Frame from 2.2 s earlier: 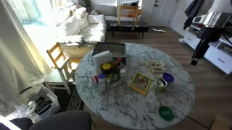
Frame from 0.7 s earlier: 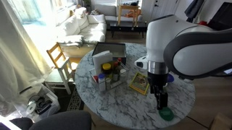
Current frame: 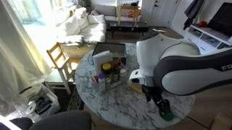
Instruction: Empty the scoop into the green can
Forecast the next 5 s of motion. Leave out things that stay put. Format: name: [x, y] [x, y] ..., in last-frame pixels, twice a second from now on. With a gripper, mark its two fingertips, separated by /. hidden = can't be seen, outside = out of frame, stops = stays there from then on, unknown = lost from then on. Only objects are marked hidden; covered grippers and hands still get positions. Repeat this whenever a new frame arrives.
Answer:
gripper: [149, 101]/[162, 114] [148, 101]/[163, 113] [146, 101]/[162, 108] [148, 102]/[163, 102] [147, 102]/[162, 101] [147, 103]/[162, 102] [146, 104]/[159, 103] [145, 104]/[157, 102] [145, 104]/[155, 102] [145, 103]/[154, 101] [147, 103]/[153, 101]

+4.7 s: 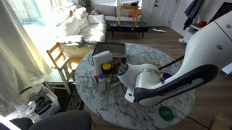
gripper: [146, 103]/[154, 100] [148, 103]/[153, 101] [150, 102]/[151, 102] [153, 97]/[154, 97] [155, 90]/[156, 90] [157, 85]/[158, 85] [154, 85]/[155, 85] [154, 83]/[155, 83] [155, 85]/[156, 85] [156, 84]/[156, 85] [154, 82]/[155, 83]

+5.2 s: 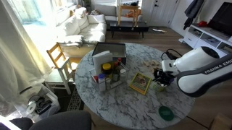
translucent plastic scoop: [157, 82] [158, 83] hidden hidden hidden hidden hidden hidden hidden [158, 94] [157, 94]
gripper: [153, 81]/[154, 81] [155, 81]/[155, 82] [161, 86]/[162, 87] [162, 92]/[163, 92] [162, 95]/[163, 95] [169, 101]/[170, 101] [164, 101]/[165, 100] [161, 99]/[162, 98] [164, 100]/[165, 100] stops

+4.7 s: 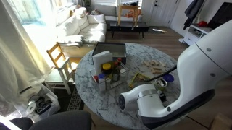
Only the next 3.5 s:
gripper: [164, 100]/[165, 99] [163, 100]/[164, 99] [162, 100]/[165, 98] [163, 100]/[164, 98] [161, 101]/[167, 95] [159, 98]/[168, 90] [161, 89]/[175, 83] [165, 81]/[183, 79]

